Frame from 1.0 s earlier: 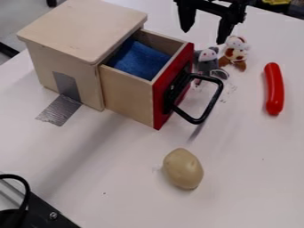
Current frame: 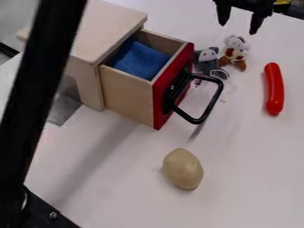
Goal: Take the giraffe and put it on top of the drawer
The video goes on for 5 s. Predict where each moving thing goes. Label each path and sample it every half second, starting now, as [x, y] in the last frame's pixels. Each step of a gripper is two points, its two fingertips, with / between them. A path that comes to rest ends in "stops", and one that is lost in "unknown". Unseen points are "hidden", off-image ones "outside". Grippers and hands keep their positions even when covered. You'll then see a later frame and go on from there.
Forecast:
brown and white plush giraffe: [234, 53] [232, 53] [228, 51] [224, 51] [225, 39] [231, 15] hidden hidden [92, 21] [85, 25] [84, 29]
black robot gripper: [222, 25]/[252, 34] [222, 32]/[249, 41] [216, 42]/[241, 53] [213, 51]/[233, 63] [219, 41]/[235, 50] [227, 19]/[243, 25] outside outside [88, 20]/[109, 30] [80, 23]/[102, 32] [73, 16]/[102, 24]

